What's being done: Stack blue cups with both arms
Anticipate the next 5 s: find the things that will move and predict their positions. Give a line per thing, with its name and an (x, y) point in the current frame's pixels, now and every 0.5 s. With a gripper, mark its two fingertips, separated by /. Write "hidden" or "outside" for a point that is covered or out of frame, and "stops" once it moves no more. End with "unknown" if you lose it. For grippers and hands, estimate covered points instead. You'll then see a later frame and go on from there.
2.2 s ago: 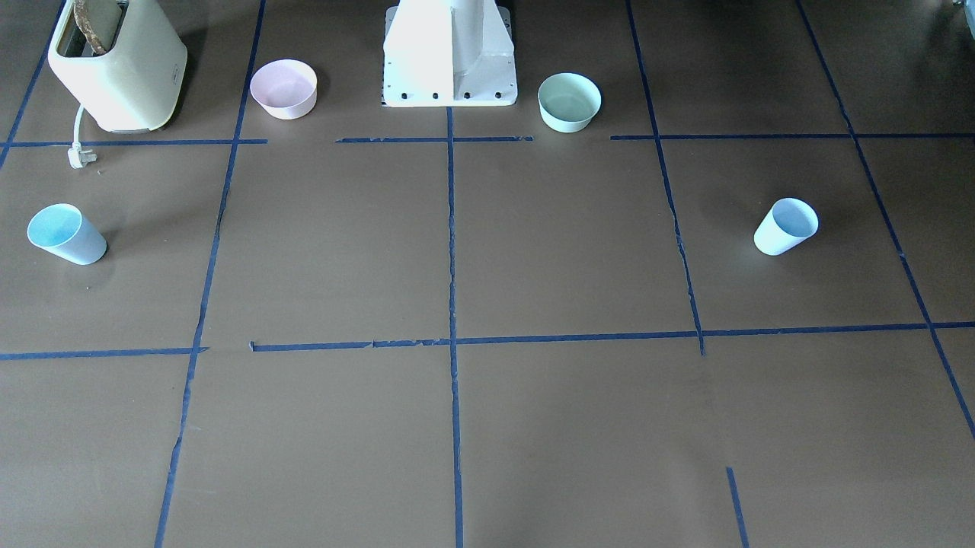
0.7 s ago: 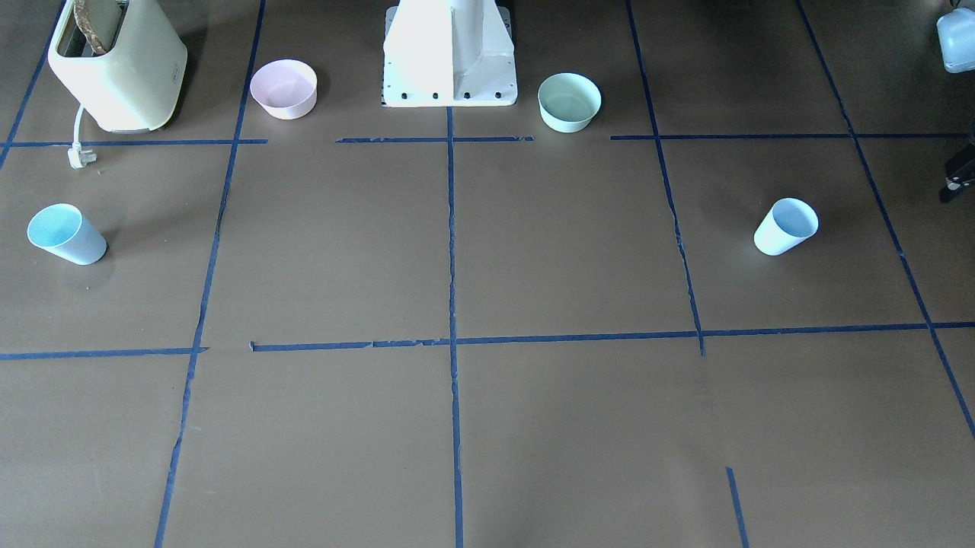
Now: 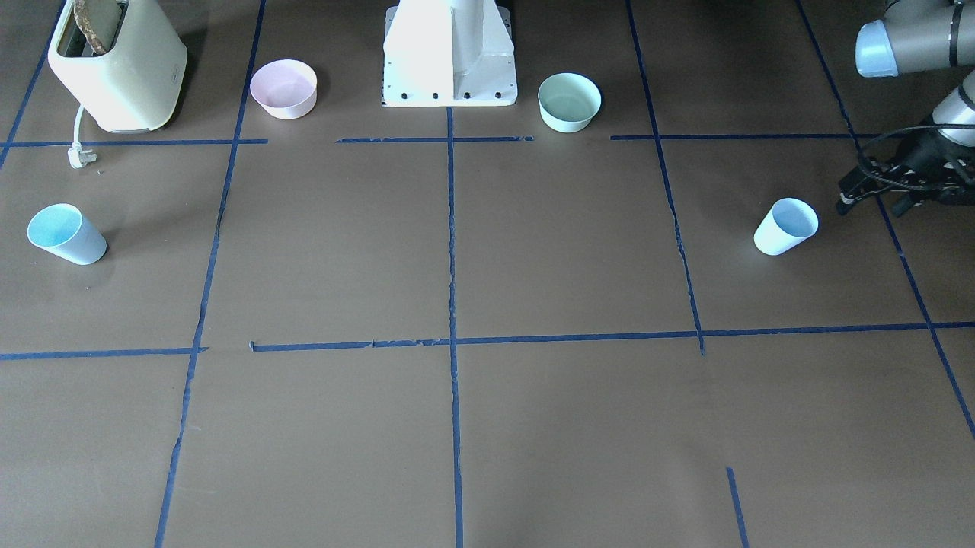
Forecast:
pale blue cup: (786, 227) (786, 227) (768, 227) (714, 227) (661, 228) (603, 229) (536, 232) (470, 234) (457, 234) stops
robot's left gripper: (867, 216)/(817, 217) (838, 218)/(791, 219) (819, 224)/(790, 225) (769, 217)/(768, 217) (698, 232)/(696, 232) (545, 231)/(543, 231) (486, 240)/(484, 241) (479, 234)/(466, 234) (548, 216)/(495, 215) (732, 209)/(673, 199) (959, 184)/(897, 167)

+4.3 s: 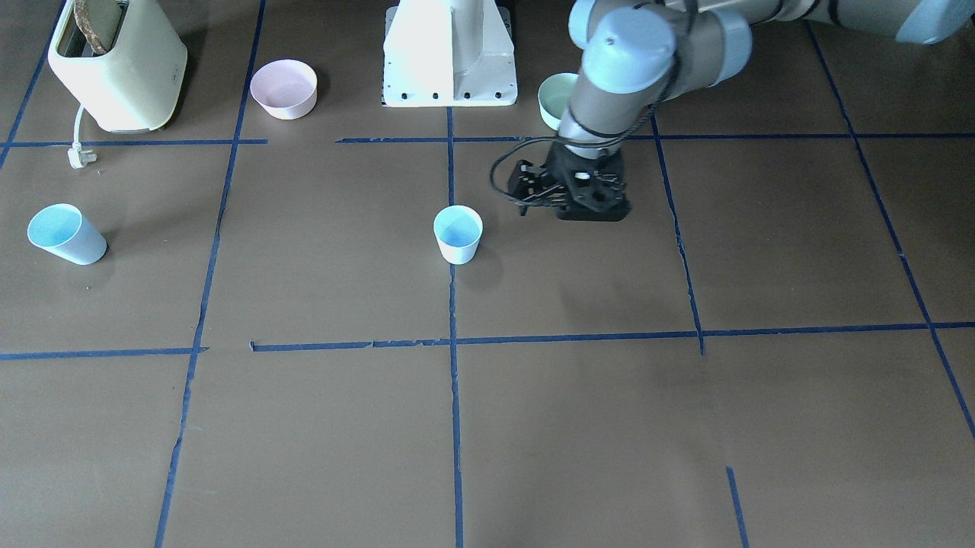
light blue cup: (66, 234) (66, 234) (66, 234) (66, 234) (66, 234) (66, 234) (79, 237) (97, 241) (221, 228) (369, 211) (412, 207)
robot's left gripper: (647, 210)/(590, 204) (863, 199)/(802, 184) outside outside outside outside outside outside outside stops
robot's right gripper: outside outside outside (44, 203)/outside (39, 220)/outside (50, 228)/outside (52, 239)/(24, 242) (75, 248)/(73, 249) (151, 240)/(149, 240) (344, 216)/(341, 216) (430, 204)/(428, 203)

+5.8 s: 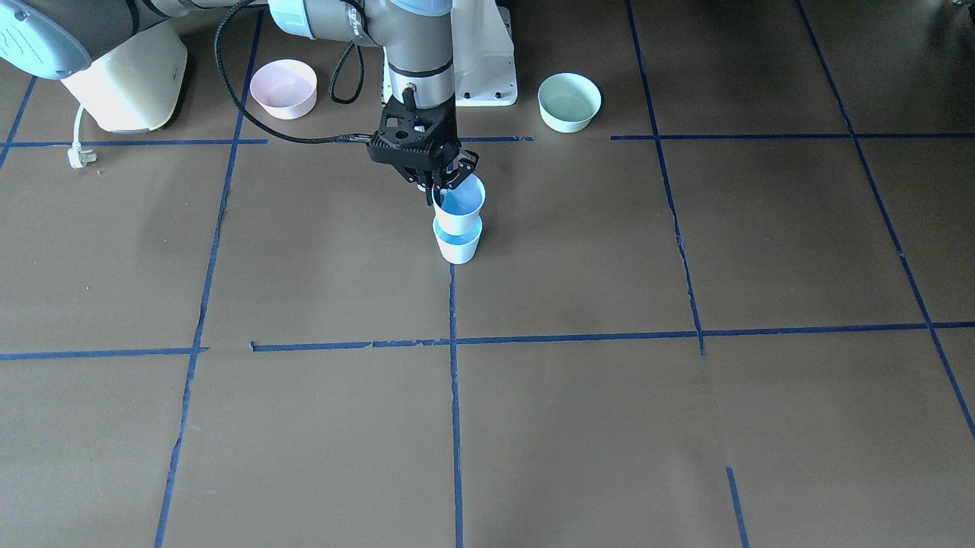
light blue cup: (459, 204) (457, 226) stops
robot's right gripper: (437, 202)/(430, 201) (438, 209)/(387, 205) (261, 241)/(195, 248) outside outside outside outside outside outside outside outside

